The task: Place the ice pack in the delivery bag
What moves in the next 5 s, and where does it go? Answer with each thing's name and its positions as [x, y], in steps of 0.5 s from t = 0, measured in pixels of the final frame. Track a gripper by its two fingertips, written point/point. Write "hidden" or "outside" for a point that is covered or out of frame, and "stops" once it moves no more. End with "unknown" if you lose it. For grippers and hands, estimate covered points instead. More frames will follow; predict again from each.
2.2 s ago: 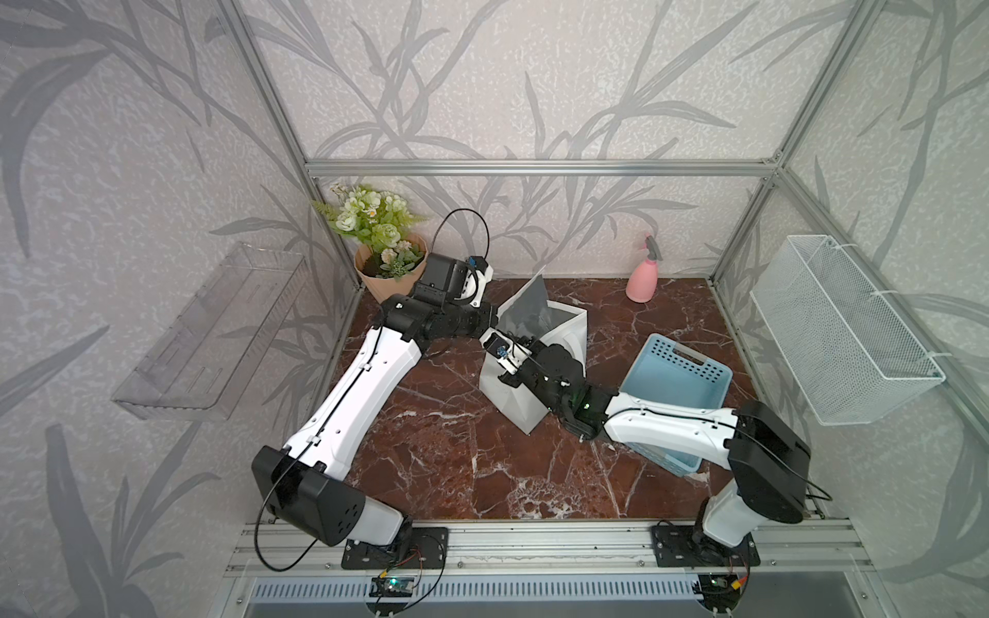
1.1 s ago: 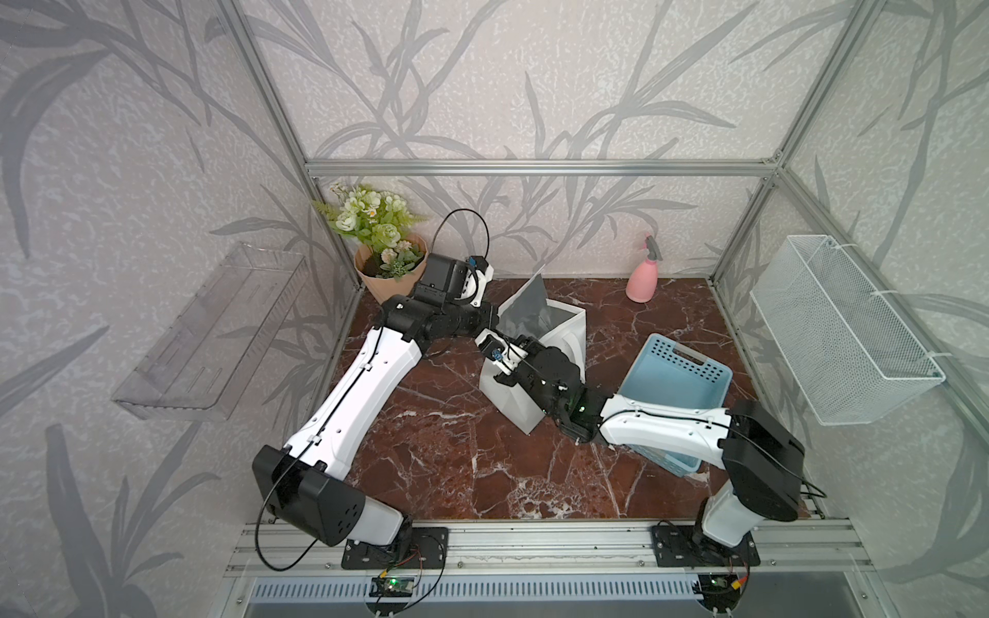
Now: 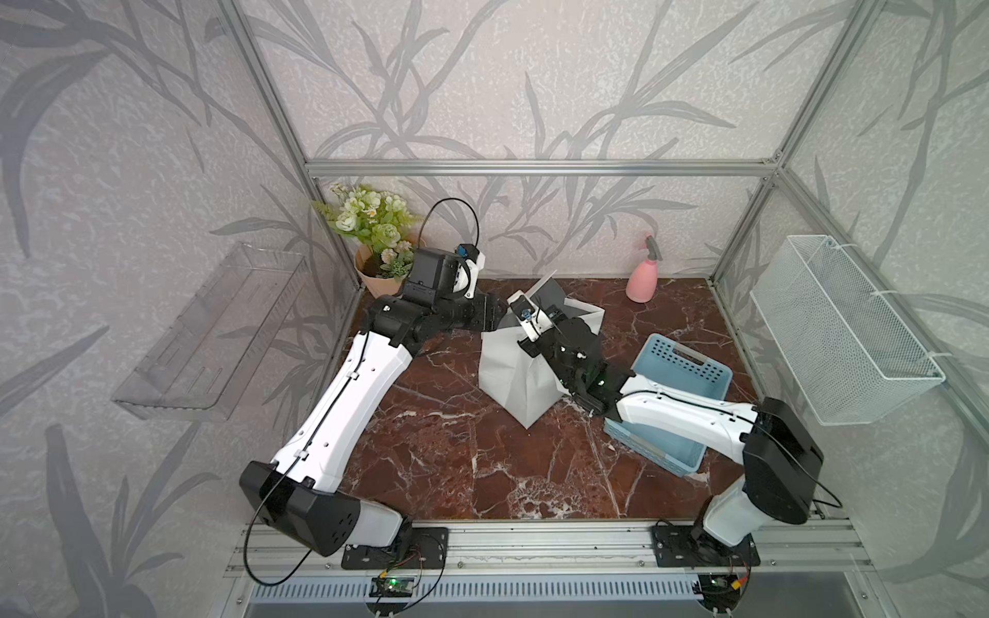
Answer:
white adhesive liner strip: [536, 289] [572, 285] [598, 296] [601, 347] stops
robot's left gripper: [479, 306]/[505, 309] [474, 304]/[501, 307] [469, 308]/[497, 311] [447, 314]/[484, 316] [447, 336]/[483, 347] [465, 340]/[496, 361] [485, 348]/[509, 371] [495, 365]/[518, 387] [498, 365]/[521, 378] [505, 367]/[519, 375] [508, 369]/[514, 372]
robot's right gripper: [524, 302]/[525, 302] [605, 267]/[606, 266] [631, 280]/[632, 280] [614, 309]/[639, 307] [592, 324]/[616, 316] [551, 377]/[567, 362] [524, 387]/[538, 373] [517, 378]/[532, 364] [521, 377]/[536, 364] [555, 359]/[573, 346] [584, 342]/[601, 332]

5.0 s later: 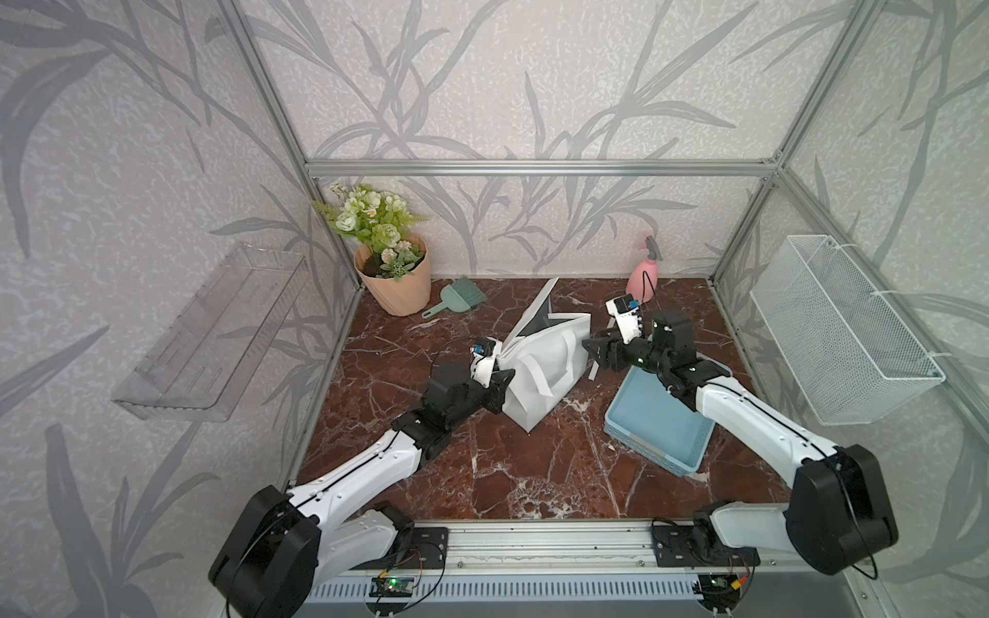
robot's left gripper: [508, 369]/[514, 372] [511, 370]/[512, 371] [503, 363]/[504, 363] stops
robot's right gripper: [584, 342]/[602, 332] [574, 327]/[583, 320] [575, 337]/[575, 337] [562, 381]/[564, 379] [573, 383]/[593, 362] [572, 353]/[588, 329] [562, 337]/[573, 310] [566, 347]/[576, 320] [565, 344]/[575, 318] [554, 343]/[561, 319] [560, 334]/[570, 310]

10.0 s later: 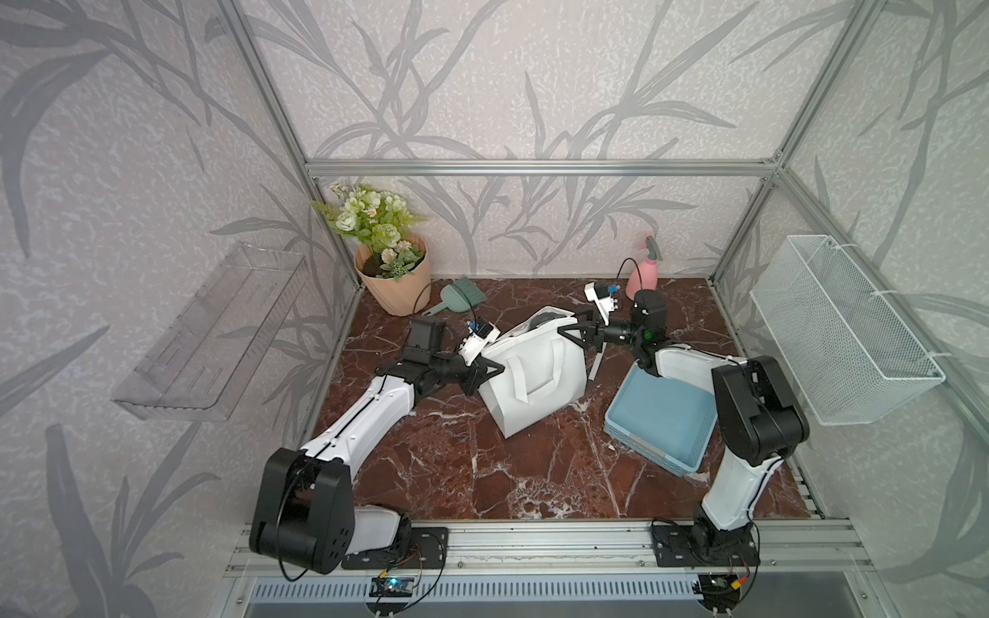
robot's left gripper: [503, 368]/[503, 369] [498, 352]/[502, 357] [500, 356]/[501, 357] [501, 356]/[501, 357] [499, 353]/[504, 360] [491, 336]/[503, 350] [481, 274]/[503, 296] [499, 271]/[518, 288] [518, 300]/[531, 315] [503, 298]/[522, 318] [455, 324]/[490, 347]
robot's right gripper: [558, 329]/[561, 319] [562, 343]/[562, 342] [563, 354]/[572, 339] [562, 343]/[574, 324] [554, 342]/[557, 331] stops

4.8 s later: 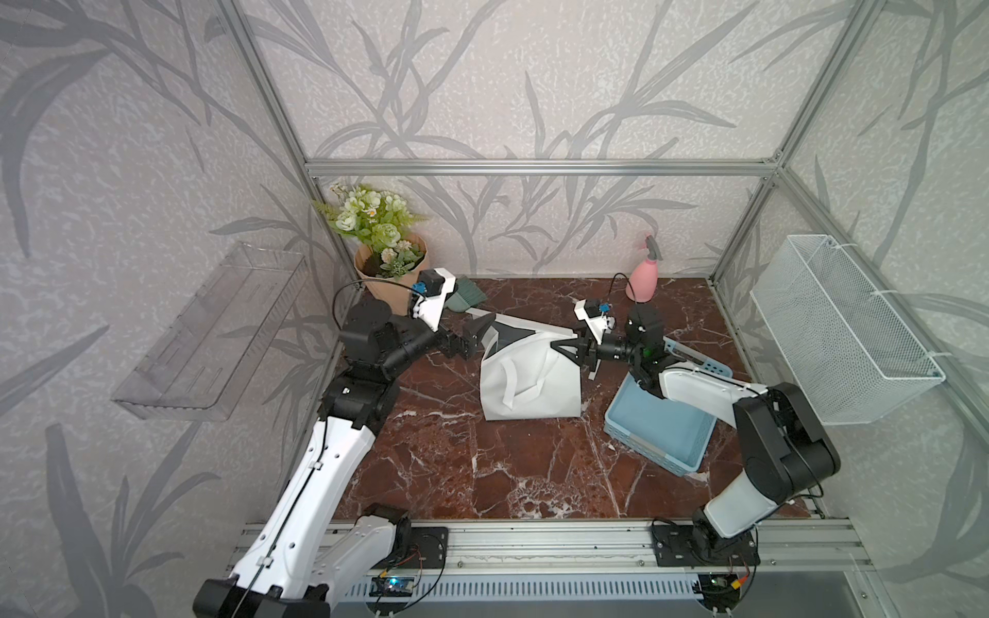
robot's left gripper: [459, 287]/[494, 315] [457, 354]/[489, 375] [466, 339]/[496, 361] [470, 312]/[496, 335] [494, 329]/[495, 329] [515, 348]/[516, 350] [479, 327]/[503, 350] [493, 323]/[509, 345] [508, 345]/[511, 351] [507, 343]/[511, 349] [492, 304]/[506, 319]
robot's right gripper: [551, 344]/[554, 335] [551, 342]/[555, 334] [551, 342]/[554, 335] [550, 340]/[552, 334] [554, 329]/[556, 326] [564, 322]/[565, 320] stops

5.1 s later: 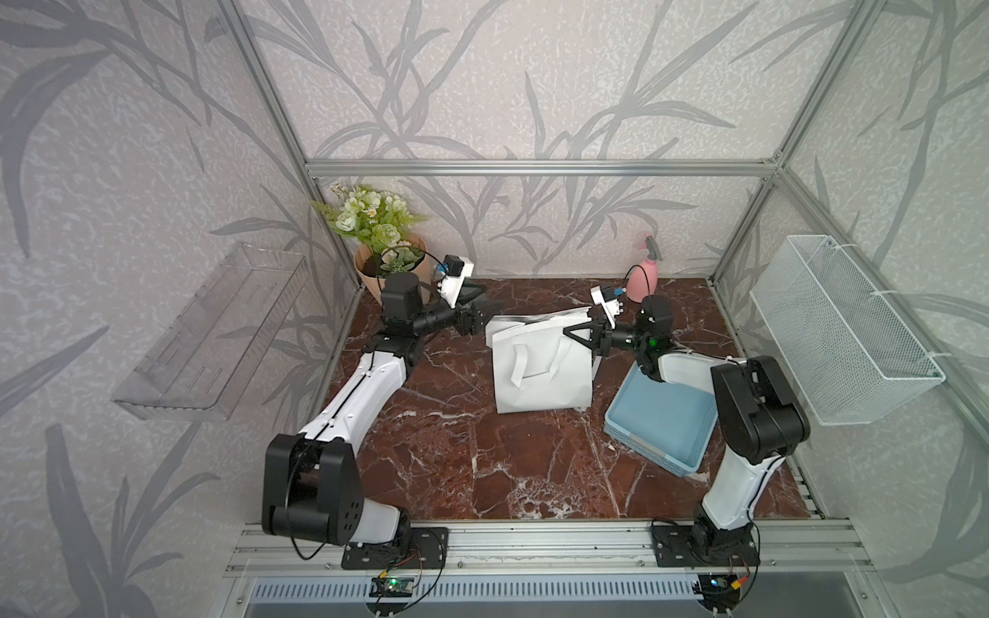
robot's left gripper: [486, 287]/[503, 304] [517, 272]/[535, 286] [536, 307]/[548, 322] [543, 316]/[551, 329] [542, 320]/[549, 329] [543, 321]/[550, 332] [541, 322]/[549, 334] [495, 312]/[517, 333] [474, 333]/[498, 352] [485, 332]/[500, 344] [494, 329]/[496, 331]

